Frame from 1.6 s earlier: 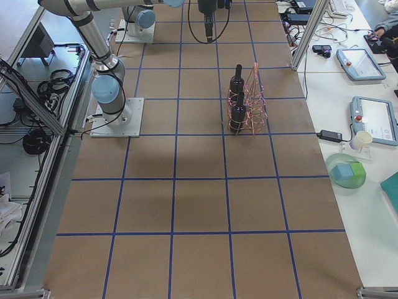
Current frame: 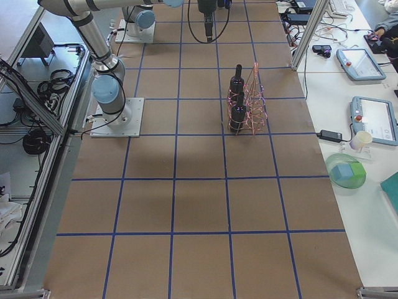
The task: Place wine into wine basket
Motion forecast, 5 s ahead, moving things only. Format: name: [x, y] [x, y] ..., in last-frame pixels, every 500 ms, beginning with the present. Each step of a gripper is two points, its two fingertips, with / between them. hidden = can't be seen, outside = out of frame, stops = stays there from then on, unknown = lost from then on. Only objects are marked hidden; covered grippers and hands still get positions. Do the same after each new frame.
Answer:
dark wine bottle: [221, 2] [223, 5] [224, 8] [213, 24] [204, 32] [196, 38] [194, 41] [191, 42] stops
robot's left gripper: outside outside outside [213, 3]/[213, 6] [203, 14]/[204, 17] [196, 20]/[196, 23] [193, 24]/[193, 27] [192, 25]/[193, 28] [193, 22]/[193, 29] [205, 1]/[206, 9] outside
robot's right gripper: [210, 30]/[210, 43] [210, 30]/[210, 43] [210, 30]/[210, 43] [209, 30]/[209, 43] [208, 31]/[209, 43] [207, 32]/[208, 45] [207, 33]/[208, 45] [207, 33]/[208, 46] [208, 33]/[209, 46] [207, 30]/[208, 43] [204, 20]/[204, 33]

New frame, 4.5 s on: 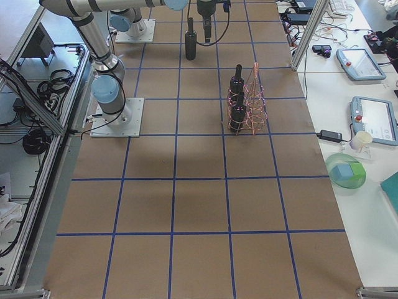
dark wine bottle: [190, 42] [190, 42] [190, 42] [190, 42] [190, 42] [190, 42] [191, 42] [199, 49] [206, 60] [215, 77] [225, 81]
robot's left gripper: outside/[208, 6] outside outside outside stops
robot's right gripper: [207, 29]/[208, 43] [204, 19]/[204, 31] [201, 13]/[199, 23] [196, 15]/[193, 24] [192, 20]/[190, 29] [190, 24]/[189, 28] [191, 24]/[190, 27] [197, 25]/[197, 28] [207, 39]/[208, 43] [215, 58]/[217, 63] [231, 65]/[233, 70]

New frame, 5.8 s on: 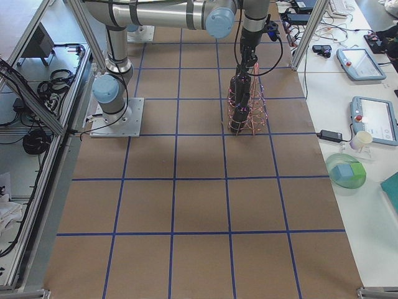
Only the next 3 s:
dark wine bottle: [243, 88] [240, 89] [238, 93] [237, 100] stops
robot's right gripper: [243, 67]/[245, 72] [242, 67]/[244, 72] [239, 65]/[243, 74] [236, 57]/[241, 68] [218, 41]/[222, 53] [211, 37]/[213, 49] [211, 36]/[213, 48]

